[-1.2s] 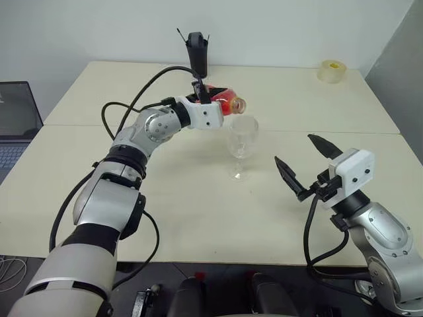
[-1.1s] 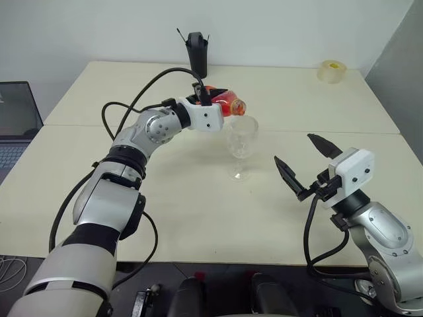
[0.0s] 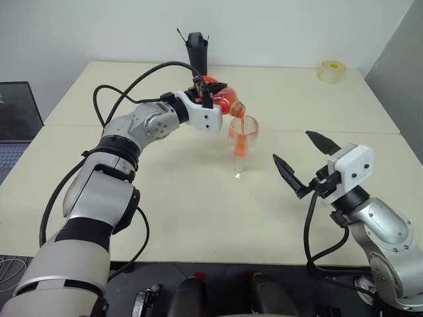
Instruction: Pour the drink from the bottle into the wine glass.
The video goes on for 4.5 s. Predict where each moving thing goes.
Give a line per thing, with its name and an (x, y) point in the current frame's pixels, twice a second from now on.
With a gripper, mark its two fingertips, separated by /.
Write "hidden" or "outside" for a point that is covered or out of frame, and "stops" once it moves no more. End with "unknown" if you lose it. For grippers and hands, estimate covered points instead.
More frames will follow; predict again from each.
plastic bottle of red drink: (217, 95) (218, 92) (217, 89) (216, 86) (216, 82) (213, 84) (179, 112) (160, 132) stops
left gripper: (227, 85)/(214, 104) (228, 81)/(214, 101) (227, 77)/(213, 97) (228, 74)/(213, 95) (227, 69)/(213, 90) (220, 69)/(208, 89) (187, 103)/(169, 110) (171, 127)/(146, 126) (170, 132)/(143, 126) (161, 130)/(135, 118)
right gripper: (273, 154)/(305, 131) (272, 154)/(304, 132) (268, 161)/(298, 138) (267, 167)/(295, 143) (268, 165)/(297, 141) (266, 162)/(295, 137) (236, 144)/(262, 119) (219, 135)/(242, 111) (218, 138)/(240, 114) (230, 138)/(249, 113)

